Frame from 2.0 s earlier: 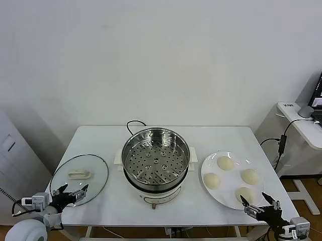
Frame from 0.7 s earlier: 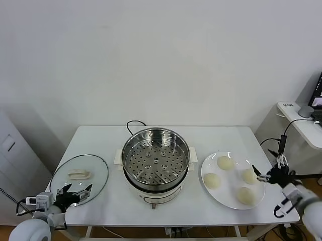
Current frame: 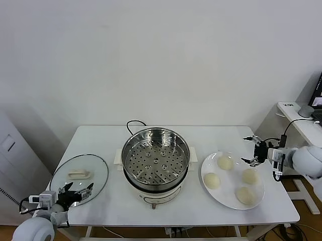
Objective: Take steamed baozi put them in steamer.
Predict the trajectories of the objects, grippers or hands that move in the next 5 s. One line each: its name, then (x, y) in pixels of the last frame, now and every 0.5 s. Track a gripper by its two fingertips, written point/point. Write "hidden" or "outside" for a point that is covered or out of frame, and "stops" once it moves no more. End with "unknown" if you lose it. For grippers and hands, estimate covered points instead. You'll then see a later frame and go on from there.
white baozi: (225, 163) (225, 163) (225, 163) (225, 162) (224, 157) (223, 152) (206, 126) (176, 120) (164, 130) (156, 143) (158, 146)
robot's right gripper: (242, 141)/(241, 160) (234, 146)/(237, 163) (225, 150)/(229, 166) (224, 154)/(229, 168) (224, 159)/(228, 168) (221, 144)/(225, 152) (197, 115)/(204, 123) (164, 119)/(174, 124) (154, 135)/(164, 137) (153, 143)/(163, 145) (150, 143)/(167, 146)

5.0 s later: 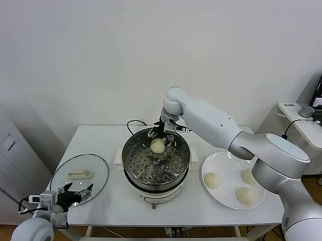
white baozi: (212, 181) (212, 181) (212, 181) (212, 181) (212, 181) (212, 181) (212, 180) (217, 168) (203, 156) (175, 148) (151, 144)
robot's right gripper: (150, 143)/(167, 146) (161, 130)/(180, 135) (197, 133)/(215, 146) (210, 152)/(220, 168) (213, 165)/(219, 182) (211, 174)/(216, 190) (212, 177)/(214, 186) (219, 163)/(221, 172) (206, 140)/(208, 148) (171, 134)/(171, 143) (149, 147)/(149, 155)

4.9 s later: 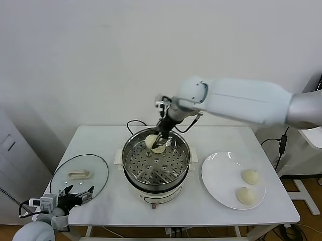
white baozi: (152, 142) (143, 154) (141, 158) stops
white baozi: (246, 196) (246, 196) (246, 196) (246, 196) (246, 196) (246, 196) (246, 196) (246, 196) (245, 195) (232, 160) (185, 130)
robot's right gripper: (152, 144)/(151, 153) (144, 153)/(143, 162) (143, 152)/(141, 166) (161, 141)/(161, 158) (213, 148)/(217, 167) (235, 171)/(241, 190) (241, 183)/(248, 202) (245, 187)/(251, 204) (245, 190)/(248, 200) (225, 147)/(229, 157) (174, 129)/(183, 137)

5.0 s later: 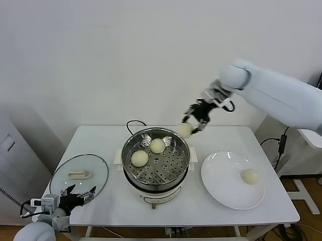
white baozi: (185, 130) (169, 150) (153, 169) (153, 174) stops
white baozi: (251, 176) (251, 176) (251, 176) (251, 176) (251, 176) (251, 176) (251, 176) (251, 176) (251, 176) (249, 173) (243, 162)
robot's right gripper: (174, 129)/(183, 137) (151, 156)/(163, 160) (149, 170)/(161, 171) (146, 173)/(165, 174) (162, 141)/(181, 149) (214, 133)/(228, 148) (242, 150)/(252, 166) (247, 161)/(257, 178) (247, 167)/(255, 182) (248, 171)/(253, 180) (246, 162)/(251, 171)

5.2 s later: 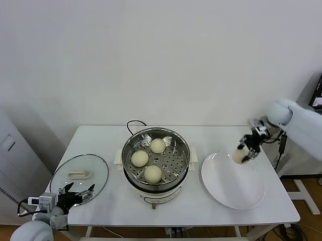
white baozi: (240, 156) (212, 136) (187, 138) (176, 147) (172, 156) stops
robot's left gripper: (72, 186)/(93, 187) (73, 186)/(93, 187) (74, 186)/(94, 187) (75, 186)/(95, 188) (74, 187)/(94, 188) (74, 186)/(94, 187) (74, 185)/(94, 185) (74, 181)/(94, 181) (69, 179)/(90, 181) (57, 172)/(78, 179) (56, 169)/(71, 180)
robot's right gripper: (237, 152)/(241, 161) (210, 133)/(213, 142) (186, 136)/(188, 145) (176, 146)/(178, 154) (173, 153)/(175, 163) (173, 142)/(176, 158) (177, 115)/(175, 131) (202, 91)/(191, 103) (225, 105)/(210, 112) (243, 133)/(226, 136) (250, 149)/(233, 151)

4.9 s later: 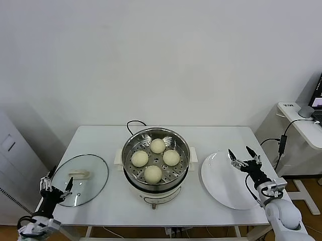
glass lid with white handle: (80, 180) (80, 180) (80, 180) (80, 180) (79, 179) (78, 178) (73, 167) (75, 153) (91, 146) (116, 147) (134, 149)
robot's left gripper: (54, 169)/(71, 179) (62, 174)/(70, 186) (67, 176)/(72, 187) (71, 168)/(75, 179) (73, 162)/(77, 172) (76, 164)/(78, 168) (70, 157)/(71, 158) (70, 138)/(70, 139) (87, 130)/(87, 131) (114, 130)/(114, 131) (134, 130)/(134, 131)
robot's right gripper: (249, 146)/(232, 148) (250, 154)/(232, 156) (248, 159)/(231, 160) (246, 161)/(229, 163) (247, 162)/(230, 163) (249, 160)/(232, 161) (250, 159)/(233, 160) stops

